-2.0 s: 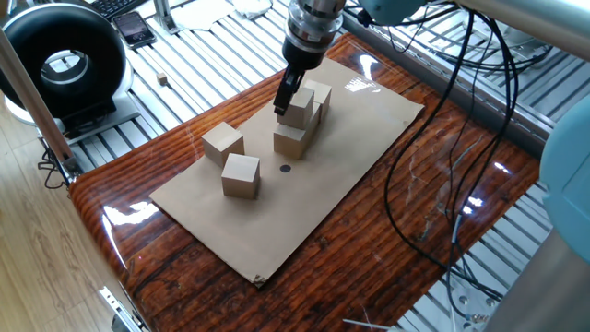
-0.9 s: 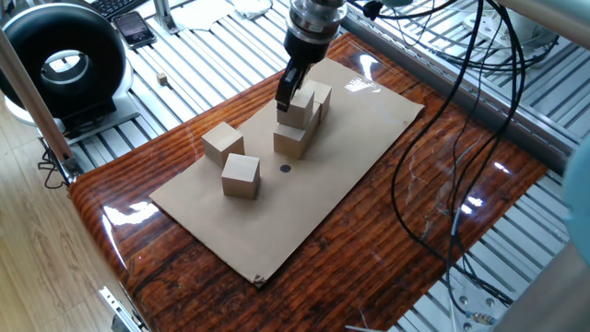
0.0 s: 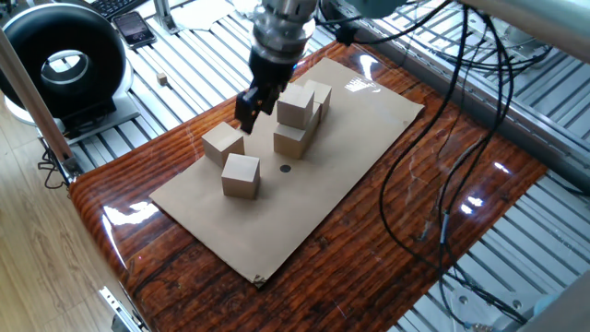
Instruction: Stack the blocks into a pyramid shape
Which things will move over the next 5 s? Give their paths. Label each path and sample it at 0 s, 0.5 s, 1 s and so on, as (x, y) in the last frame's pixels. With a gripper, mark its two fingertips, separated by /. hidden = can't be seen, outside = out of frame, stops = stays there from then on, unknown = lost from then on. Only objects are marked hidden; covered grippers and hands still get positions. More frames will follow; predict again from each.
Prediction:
wooden cube: (241, 176) (241, 176) (241, 176) (241, 176) (239, 178) (247, 174) (251, 172) (265, 146) (280, 117) (283, 112) (287, 111)
gripper: (246, 131)/(267, 113) (240, 152)/(257, 129) (241, 166)/(255, 140) (236, 178)/(250, 149) (234, 185)/(244, 165) (246, 174)/(248, 169) (259, 157)/(260, 157) (277, 134)/(278, 133) (277, 115)/(277, 115) (282, 110)/(282, 109) (300, 92)/(300, 92)

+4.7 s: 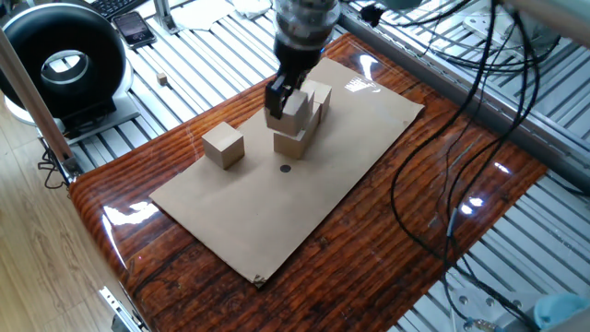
wooden cube: (287, 111) (287, 111) (287, 111) (305, 73) (314, 51) (311, 54) (310, 58) (310, 58) (309, 62) (308, 72) (308, 74)
gripper: (282, 109)/(282, 109) (300, 92)/(301, 91) (310, 73)/(310, 72) (313, 59)/(313, 58) (313, 51)/(313, 50) (309, 54)/(309, 53) (307, 57)/(307, 57) (306, 64)/(306, 63) (307, 67)/(307, 67) (307, 70)/(307, 69) (305, 73)/(305, 72)

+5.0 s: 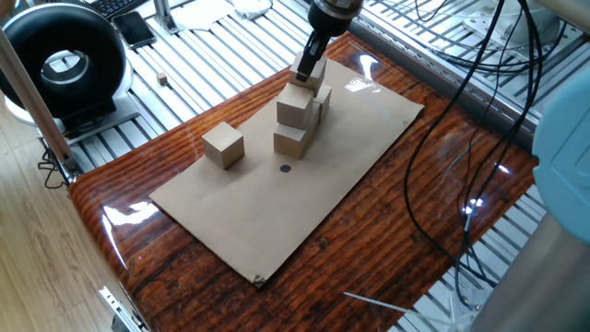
wooden cube: (308, 74) (308, 74) (308, 74) (311, 80) (313, 84) stops
gripper: (305, 73)/(305, 73) (306, 75)/(306, 74) (308, 78)/(308, 77) (309, 81)/(309, 80) (309, 82)/(309, 82) (308, 85)/(311, 81) (308, 86)/(312, 80) (308, 87)/(314, 77) (307, 88)/(315, 75) (306, 89)/(317, 70) (305, 89)/(318, 67)

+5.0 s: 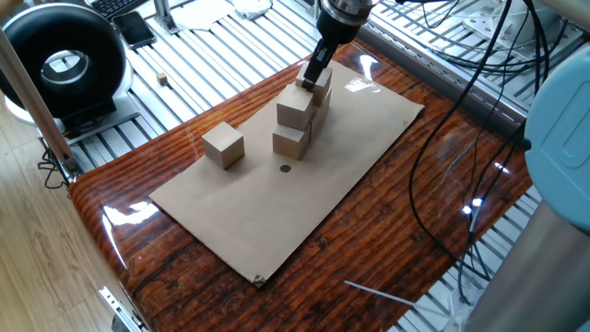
gripper: (306, 89)/(317, 71) (305, 89)/(318, 67) (306, 87)/(319, 68) (291, 81)/(308, 64) (258, 78)/(284, 65) (236, 85)/(264, 74) (242, 90)/(266, 76) (228, 89)/(253, 76) (212, 98)/(237, 85) (202, 117)/(235, 100) (207, 133)/(238, 116)

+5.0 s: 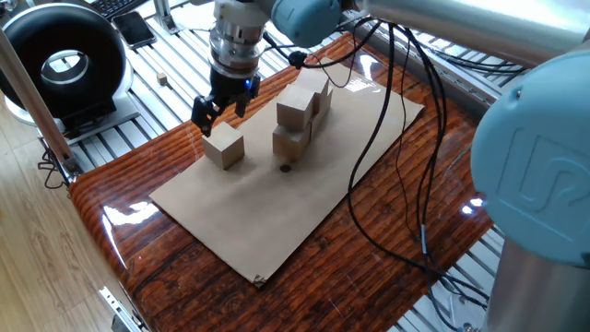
wooden cube: (223, 145) (223, 145) (224, 145) (224, 145) (224, 145) (248, 108) (265, 91) (273, 85) (277, 80) (281, 78) (301, 68)
gripper: (209, 142)/(237, 127) (206, 144)/(234, 130) (208, 146)/(232, 134) (214, 144)/(229, 136) (218, 133)/(229, 128) (234, 111)/(245, 105) (254, 94)/(262, 87) (264, 86)/(271, 79) (273, 76)/(278, 69) (282, 73)/(287, 66) (293, 74)/(297, 67)

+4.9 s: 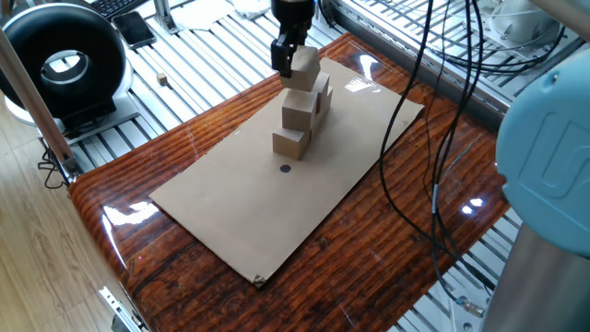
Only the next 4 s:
gripper: (290, 73)/(294, 65) (295, 74)/(299, 67) (296, 74)/(301, 66) (295, 77)/(302, 66) (291, 80)/(302, 63) (288, 81)/(303, 57) (288, 80)/(303, 55) (289, 74)/(304, 52) (292, 67)/(299, 57)

